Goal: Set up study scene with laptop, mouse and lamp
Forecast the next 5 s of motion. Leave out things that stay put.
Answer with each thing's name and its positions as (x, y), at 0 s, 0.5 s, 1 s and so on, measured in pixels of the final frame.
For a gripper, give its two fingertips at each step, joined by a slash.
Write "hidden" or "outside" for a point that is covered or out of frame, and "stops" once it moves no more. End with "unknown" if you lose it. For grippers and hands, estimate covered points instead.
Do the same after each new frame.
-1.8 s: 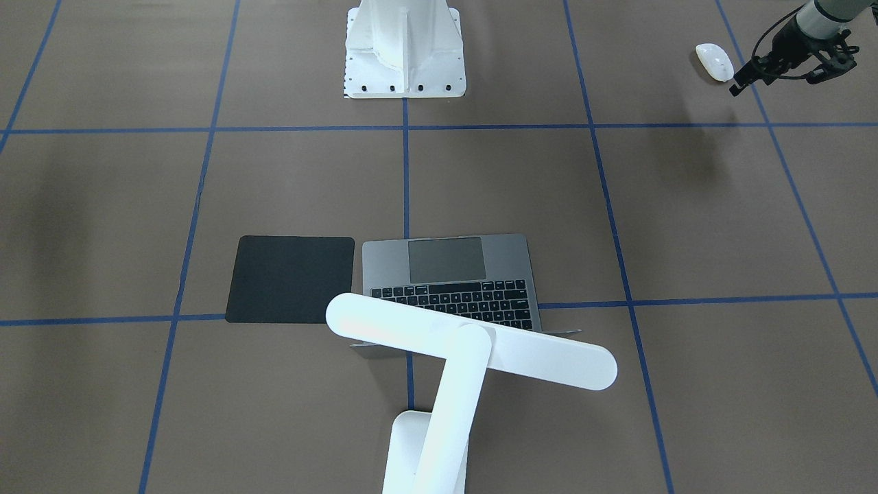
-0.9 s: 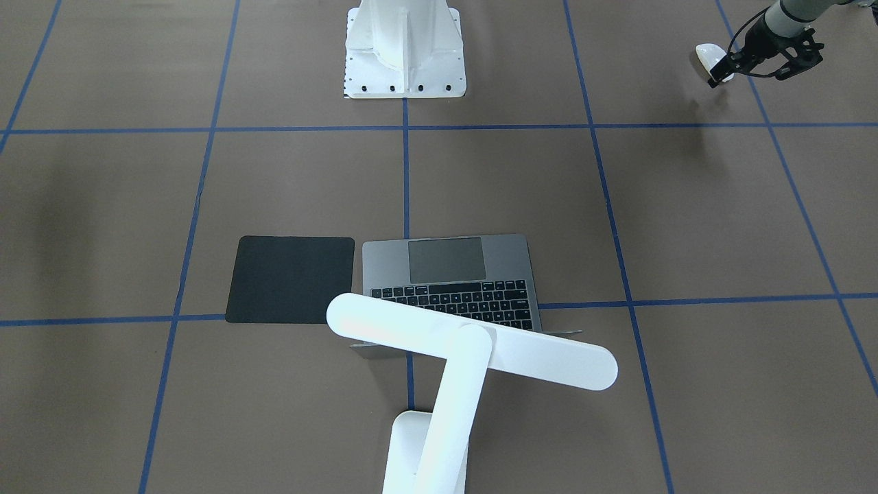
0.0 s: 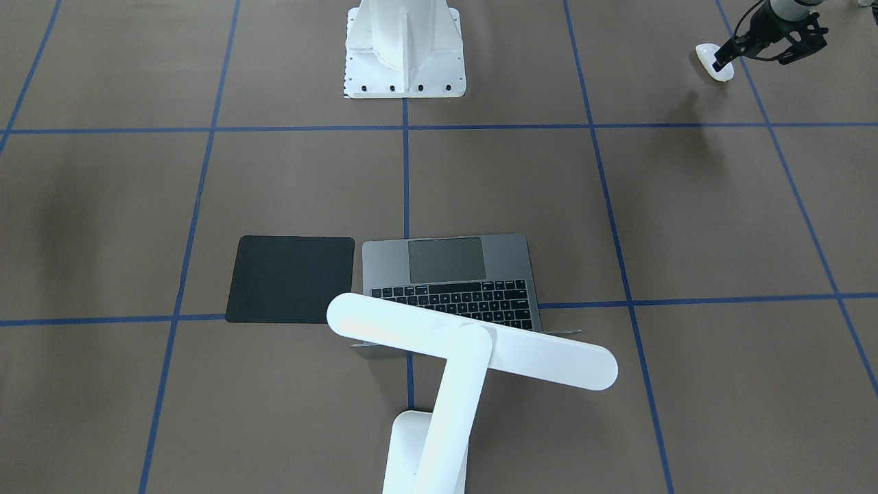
white computer mouse: (715, 62) (715, 62) (715, 62) (715, 62) (715, 62) (715, 62) (716, 60) (717, 58) (693, 58) (669, 58) (644, 58)
robot's left gripper: (748, 56)/(716, 68) (734, 57)/(703, 69) (734, 56)/(702, 68) (733, 54)/(701, 66) (733, 52)/(701, 65) (731, 53)/(700, 66) (723, 56)/(701, 65) (721, 50)/(701, 58) (698, 38)/(678, 44) (665, 49)/(646, 53) (643, 58)/(624, 61)
robot's right gripper: outside outside outside outside outside outside outside outside (3, 242)/outside (12, 243)/outside (17, 243)/outside

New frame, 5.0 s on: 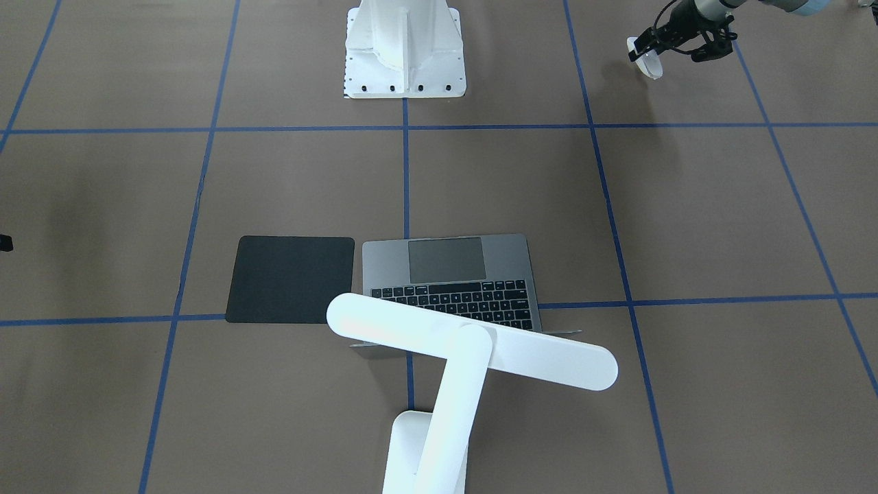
white computer mouse: (645, 58) (610, 82) (575, 106) (519, 129) (459, 156) (400, 194) (342, 232) (298, 261) (295, 263) stops
robot's left gripper: (644, 58)/(625, 60) (607, 86)/(589, 90) (570, 109)/(549, 112) (525, 126)/(500, 127) (465, 154)/(437, 154) (389, 202)/(359, 201) (339, 242)/(307, 240) (316, 263)/(284, 261) stops
robot's right gripper: (17, 243)/outside (23, 243)/outside (26, 246)/outside (26, 247)/outside (24, 256)/outside (23, 259)/outside (24, 262)/outside stops

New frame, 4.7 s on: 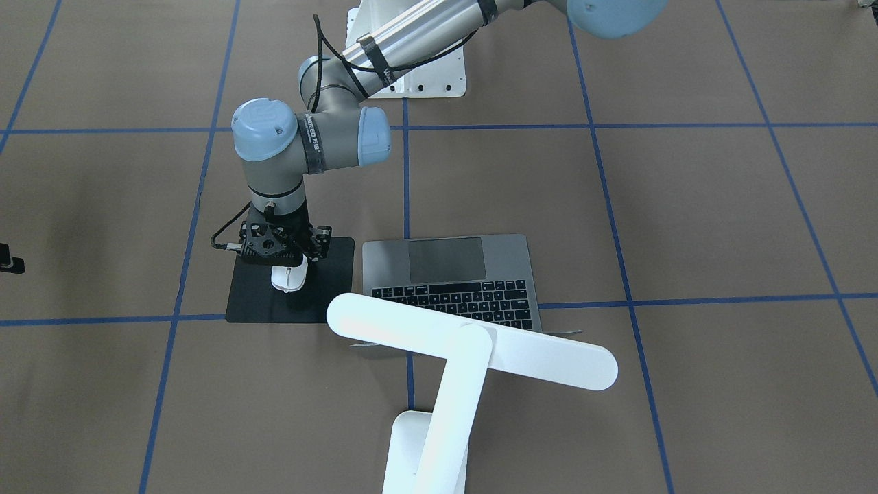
robot's left gripper: (310, 265)/(279, 262) (310, 265)/(279, 262) (313, 265)/(276, 262) (310, 260)/(259, 257) (403, 231)/(350, 225) (608, 200)/(556, 186) (845, 196)/(786, 181) outside outside outside outside
robot's right gripper: (27, 265)/outside (27, 265)/outside (27, 265)/outside (27, 266)/outside (11, 270)/outside outside outside outside outside outside outside

